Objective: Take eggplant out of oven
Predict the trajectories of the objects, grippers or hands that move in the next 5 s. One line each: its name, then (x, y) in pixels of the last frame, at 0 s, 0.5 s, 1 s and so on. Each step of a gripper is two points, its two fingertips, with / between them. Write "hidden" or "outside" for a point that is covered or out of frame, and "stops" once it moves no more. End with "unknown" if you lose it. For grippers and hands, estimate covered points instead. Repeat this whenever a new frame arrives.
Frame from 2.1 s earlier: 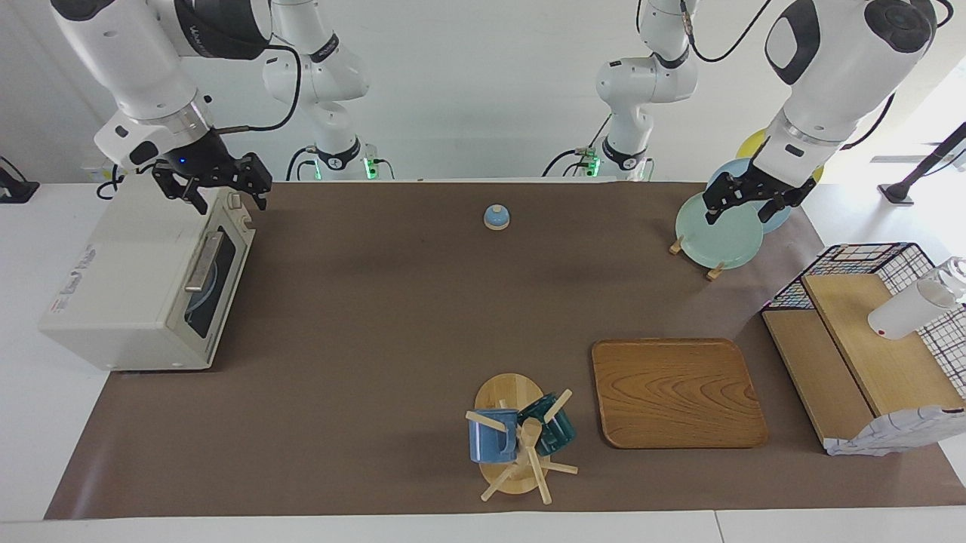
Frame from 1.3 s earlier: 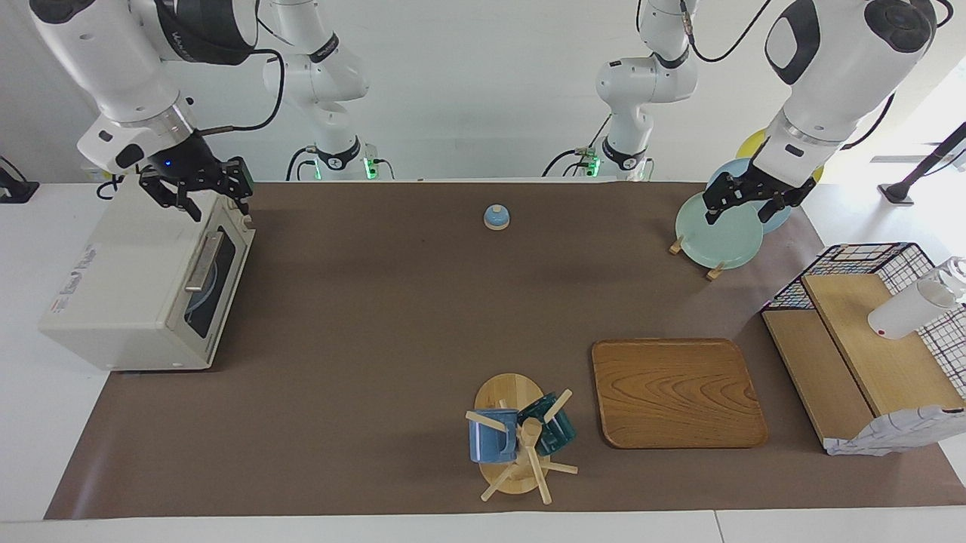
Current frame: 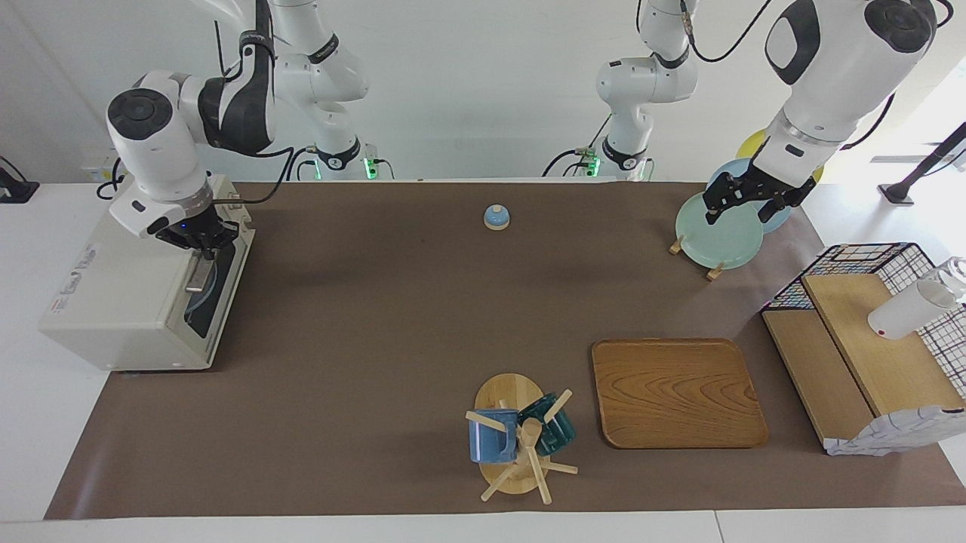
oven door: (217, 279) (230, 283) (257, 299) (261, 303) stops
light blue plate: (193, 284) (194, 284) (205, 284) (210, 286) (217, 287) (220, 287) (220, 288) (257, 291) (366, 293) (444, 294) (466, 302)
dark purple eggplant: hidden hidden (195, 282) (200, 285) (206, 287) (208, 288) (208, 290) (246, 293) (357, 293) (435, 293) (459, 300)
robot's right gripper: (209, 256)/(210, 256) (249, 271)/(249, 271) (295, 303)/(296, 303) (307, 313)/(307, 313) (321, 299)/(325, 298) (251, 282)/(268, 284) (255, 288)/(270, 289) (286, 288)/(287, 287) (425, 279)/(426, 279) (505, 298)/(506, 298) (494, 297)/(511, 299)

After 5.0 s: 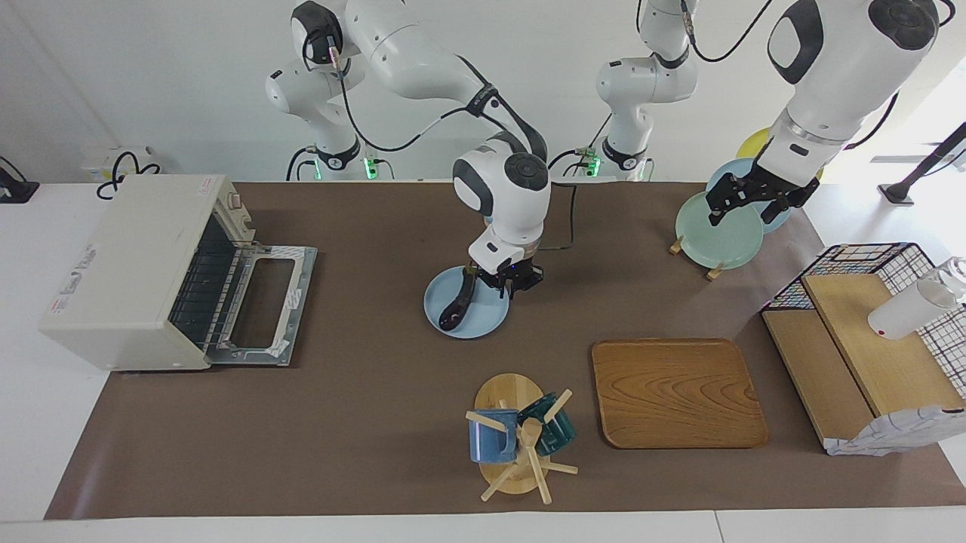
oven door: (263, 305) (263, 305) (263, 305) (263, 305) (262, 304) (234, 288) (217, 279) stops
dark purple eggplant: (459, 300) (477, 303) (478, 303) (478, 303) (478, 303) (478, 303) (478, 303) (491, 307) (564, 329) (660, 371) (680, 397)
robot's left gripper: (717, 222)/(766, 219) (714, 231)/(763, 228) (619, 254)/(666, 254) (509, 299)/(552, 298) (463, 306)/(503, 309) (457, 305)/(496, 309) (461, 308)/(490, 311) (468, 311)/(484, 312) (557, 334)/(574, 332) (655, 377)/(671, 374) (673, 402)/(689, 400)
robot's right gripper: (494, 297)/(511, 299) (388, 308)/(396, 308) (325, 314)/(327, 314) (309, 312)/(312, 313) (298, 306)/(301, 306) (231, 271)/(235, 271) (206, 254)/(223, 254) (208, 234)/(244, 232) (217, 233)/(270, 228) (209, 229)/(262, 224) (209, 222)/(262, 217)

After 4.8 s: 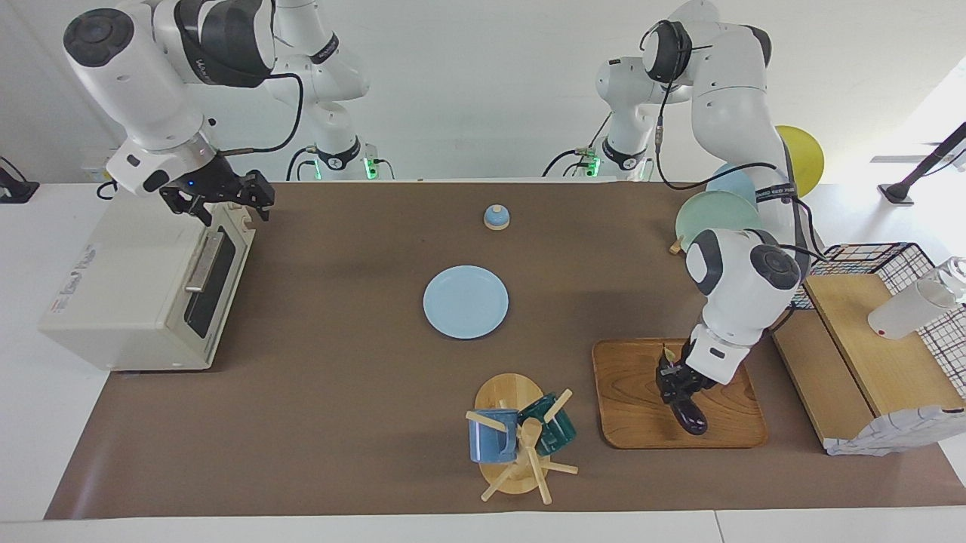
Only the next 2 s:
robot's left gripper: (667, 400)/(683, 398) (669, 402)/(696, 400) (675, 378)/(718, 374) (709, 265)/(758, 262) (706, 210)/(755, 207)

